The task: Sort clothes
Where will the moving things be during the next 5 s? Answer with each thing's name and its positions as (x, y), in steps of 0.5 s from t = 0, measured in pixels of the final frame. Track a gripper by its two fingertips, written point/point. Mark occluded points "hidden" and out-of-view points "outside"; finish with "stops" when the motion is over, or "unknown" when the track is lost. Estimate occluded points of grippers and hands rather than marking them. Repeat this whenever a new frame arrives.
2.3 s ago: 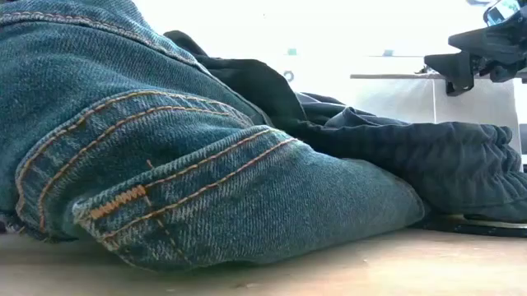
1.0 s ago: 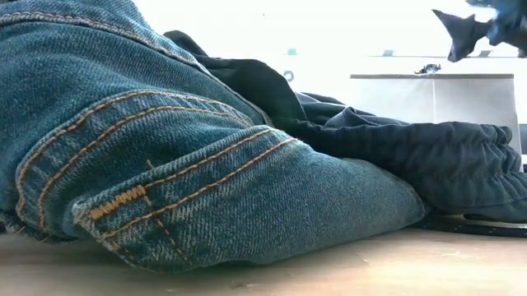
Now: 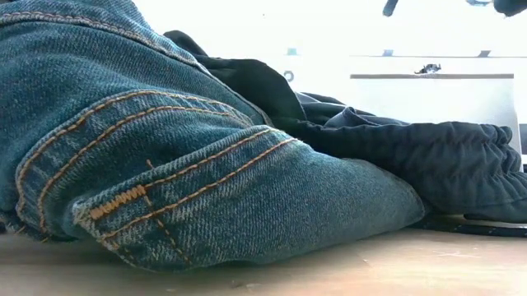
navy drawstring shorts: (379, 152) (379, 152) (379, 152) (360, 107) (342, 62) (334, 36) (343, 39) (366, 42) (389, 45) hidden hidden
right gripper: outside outside (278, 123)/(267, 125) outside outside outside outside outside outside outside (405, 132)/(395, 133)

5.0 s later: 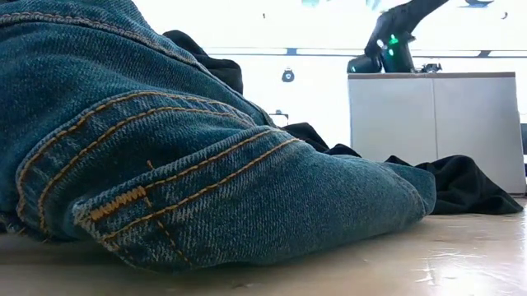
black shirt: (399, 176) (399, 176) (399, 176) (399, 176) (399, 176) (399, 177) (375, 162) (318, 99) (337, 40) (412, 41) hidden
right gripper: (405, 132)/(395, 133) (401, 140)/(389, 141) (396, 148)/(382, 150) (377, 100)/(367, 102) (345, 103)/(338, 104) (306, 147)/(301, 148) (280, 105)/(275, 107) (275, 2)/(270, 5) outside outside (393, 100)/(386, 102)

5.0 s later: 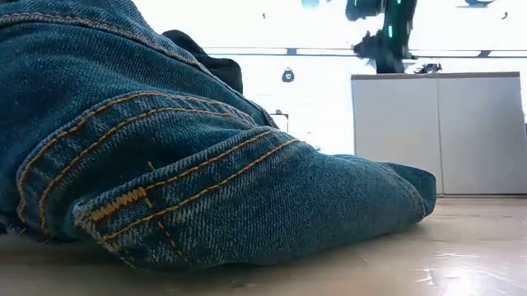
small black garment: (201, 67) (201, 67) (201, 67) (201, 67) (201, 67) (201, 67) hidden hidden (249, 23) hidden hidden
blue jeans: (173, 155) (173, 155) (173, 155) (173, 155) (173, 155) (173, 155) (166, 158) (158, 161) stops
right gripper: (393, 100)/(386, 102) (418, 145)/(400, 146) (375, 92)/(367, 94) (400, 148)/(389, 149) (371, 92)/(364, 94) (328, 33)/(311, 15) (249, 69)/(241, 58) (178, 115)/(183, 117) outside outside (400, 133)/(392, 135)

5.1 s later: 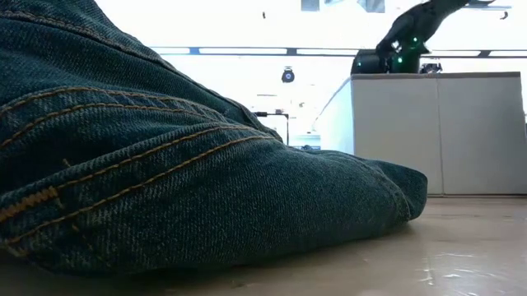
right gripper: (400, 133)/(392, 135) (408, 135)/(396, 137) (406, 128)/(390, 130) (358, 83)/(350, 92) (310, 39)/(309, 54) (248, 36)/(251, 51) (175, 61)/(181, 71) (103, 86)/(111, 90) outside outside (367, 130)/(360, 132)

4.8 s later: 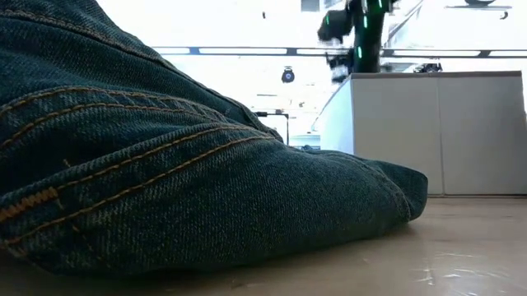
blue jeans: (158, 163) (158, 163) (158, 163) (158, 163) (158, 163) (158, 163) (158, 163) (166, 152) (185, 126) (204, 100) (262, 66)
right gripper: (364, 117)/(359, 118) (371, 150)/(362, 151) (381, 140)/(371, 141) (392, 130)/(380, 131) (385, 118)/(374, 121) (308, 100)/(308, 107) (232, 83)/(242, 93) (191, 94)/(207, 104) outside outside outside

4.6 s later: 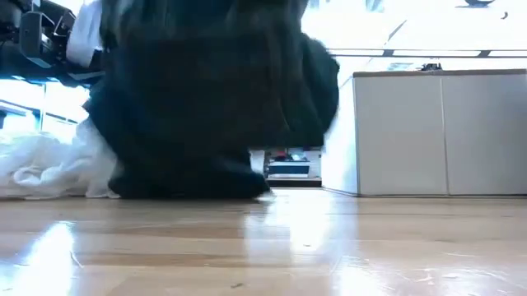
blue jeans: (207, 95) (276, 59) (312, 42) (393, 36) (422, 32) (385, 32) (361, 39) (372, 70) (376, 83) (375, 84) (377, 94)
right gripper: outside outside outside outside outside outside outside (428, 125)/(417, 127) (430, 121)/(414, 123) (391, 67)/(388, 76) (384, 87)/(380, 93)

